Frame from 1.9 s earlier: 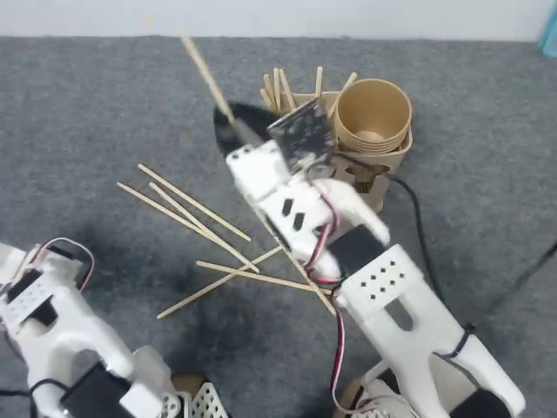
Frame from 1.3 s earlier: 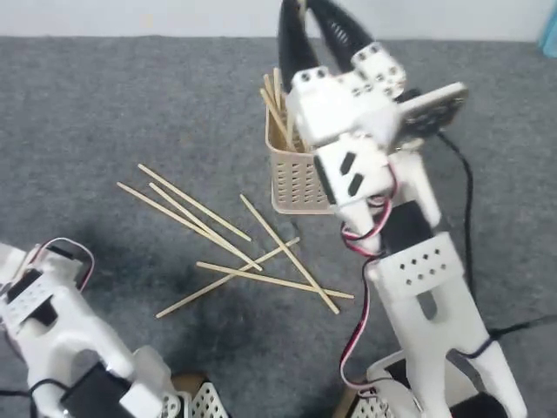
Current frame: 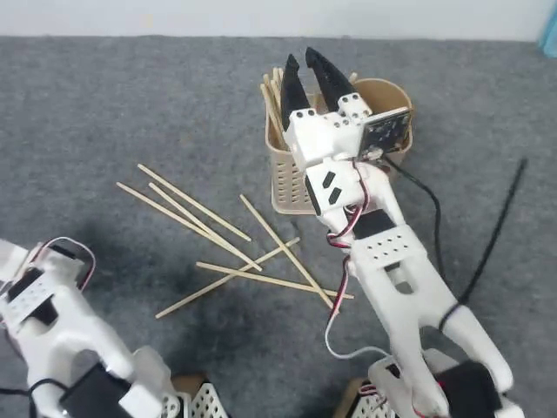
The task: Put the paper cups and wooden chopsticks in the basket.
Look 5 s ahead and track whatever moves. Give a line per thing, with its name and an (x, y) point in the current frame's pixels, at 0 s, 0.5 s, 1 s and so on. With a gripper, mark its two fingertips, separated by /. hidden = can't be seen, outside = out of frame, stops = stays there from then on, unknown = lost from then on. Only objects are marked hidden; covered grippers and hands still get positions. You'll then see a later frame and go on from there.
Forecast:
wooden chopstick: (289, 253) (289, 253) (289, 253) (289, 253) (289, 253) (288, 255) (289, 257) (300, 275) (314, 251) (323, 149) (332, 48)
right gripper: (291, 55)/(309, 48) (279, 128)/(300, 124) (275, 198)/(295, 192) (271, 252)/(290, 242) (261, 242)/(279, 230) (261, 231)/(271, 224) (261, 224)/(269, 219) (263, 232)/(270, 227) (274, 201)/(284, 197) (298, 101)/(314, 98) (322, 0)/(345, 0)

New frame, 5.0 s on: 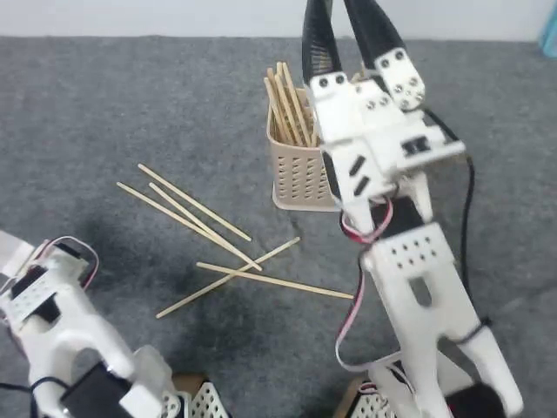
wooden chopstick: (332, 48) (307, 100) (291, 131) (289, 130) stops
wooden chopstick: (275, 280) (275, 280) (275, 280) (275, 280) (275, 280) (273, 281) (266, 282) (262, 280) (275, 244) (316, 131) (323, 123)
right gripper: (322, 0)/(345, 0) (312, 36)/(333, 30) (297, 87)/(315, 78) (274, 162)/(290, 150) (252, 237)/(265, 222) (235, 277)/(246, 264) (227, 268)/(235, 258) (223, 258)/(230, 251) (248, 219)/(258, 212) (310, 104)/(324, 100) (315, 85)/(334, 79)

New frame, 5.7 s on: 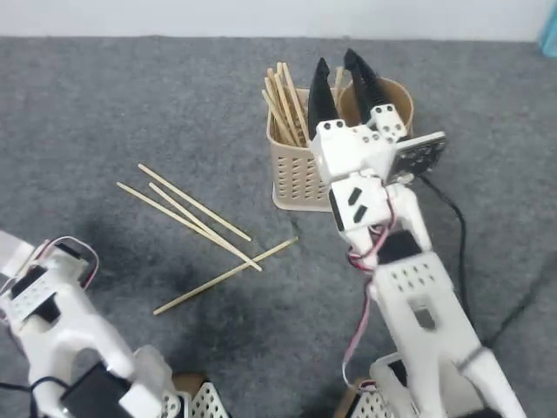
wooden chopstick: (226, 275) (226, 275) (226, 275) (226, 275) (229, 265) (231, 255) (244, 223) (300, 101) (306, 70) (300, 87) (295, 108)
right gripper: (322, 58)/(349, 50) (288, 134)/(310, 123) (255, 210)/(271, 197) (221, 286)/(231, 270) (226, 273)/(235, 260) (230, 259)/(239, 249) (244, 224)/(252, 218) (291, 103)/(305, 101) (299, 72)/(310, 71) (293, 77)/(319, 67) (267, 91)/(301, 80)
left gripper: (54, 261)/(63, 255) (52, 263)/(60, 257) (49, 265)/(58, 259) (47, 267)/(56, 261) (47, 267)/(56, 261) (47, 267)/(56, 261) (52, 267)/(61, 261) (77, 264)/(86, 258) (80, 257)/(88, 251) (79, 251)/(86, 245) (86, 256)/(95, 249)

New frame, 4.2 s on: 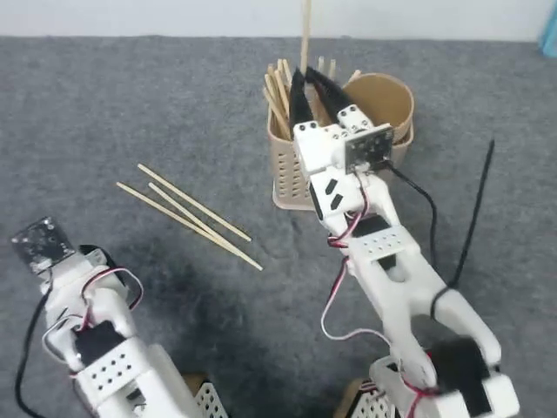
wooden chopstick: (304, 66) (298, 98) (294, 111) stops
wooden chopstick: (178, 219) (178, 219) (178, 219) (178, 219) (178, 219) (194, 232) (219, 252) (245, 272) (274, 284) (305, 290) (331, 294)
wooden chopstick: (205, 226) (205, 226) (205, 226) (205, 226) (205, 226) (205, 223) (205, 216) (205, 210) stops
right gripper: (298, 69)/(308, 67) (285, 82)/(317, 70) (257, 106)/(290, 94) (239, 165)/(263, 152) (220, 224)/(235, 210) (218, 253)/(228, 240) (227, 262)/(235, 252) (236, 271)/(243, 264) (256, 277)/(264, 269) (283, 282)/(295, 271) (302, 282)/(315, 271)
left gripper: (79, 253)/(87, 247) (80, 251)/(88, 245) (85, 258)/(93, 251) (69, 261)/(78, 254) (53, 264)/(62, 257) (47, 265)/(56, 259) stops

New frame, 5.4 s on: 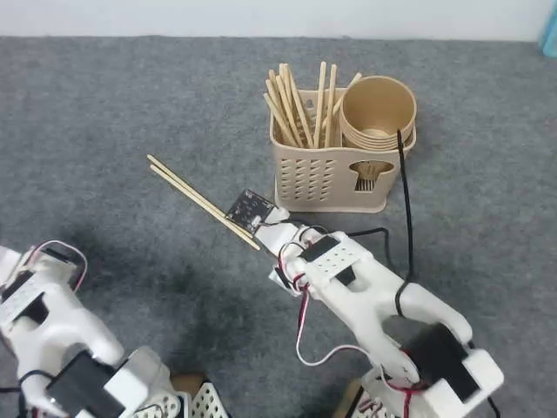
wooden chopstick: (331, 294) (325, 294) (302, 227) (305, 133) (327, 66) (322, 112) (322, 152) stops
wooden chopstick: (200, 197) (200, 197) (200, 197) (200, 197) (200, 197) (200, 197) (200, 197) (200, 197) (201, 197) (218, 218) (245, 251)
wooden chopstick: (205, 207) (205, 207) (205, 207) (205, 207) (205, 207) (205, 207) (205, 207) (205, 207) (205, 207) (221, 226) (248, 259)
right gripper: (290, 269)/(297, 263) (285, 264)/(292, 258) (290, 203)/(304, 200) (316, 107)/(332, 105) (335, 26)/(350, 25) (320, 32)/(345, 29) (278, 82)/(316, 76) (211, 206)/(236, 191) (230, 236)/(242, 222) (242, 243)/(249, 235) (259, 263)/(266, 255)

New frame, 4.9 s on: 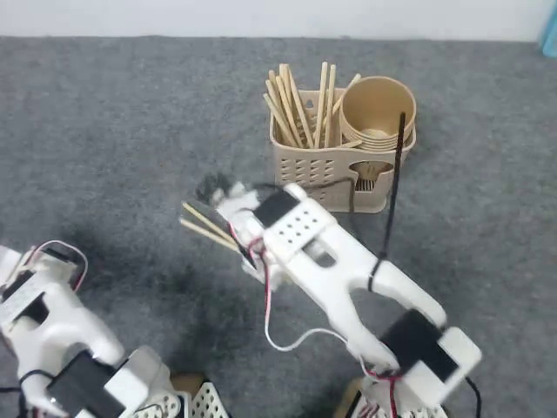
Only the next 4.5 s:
wooden chopstick: (242, 247) (256, 265) (264, 275) (264, 275) (262, 272) (258, 265) (260, 242) (312, 128) (343, 49) (332, 59)
wooden chopstick: (245, 253) (259, 281) (267, 298) stops
right gripper: (252, 257)/(259, 250) (286, 288)/(297, 278) (285, 298)/(299, 284) (245, 275)/(258, 262) (231, 258)/(238, 250) (223, 245)/(230, 239) (224, 215)/(234, 208) (297, 95)/(312, 92) (341, 12)/(355, 12) (331, 29)/(343, 30)

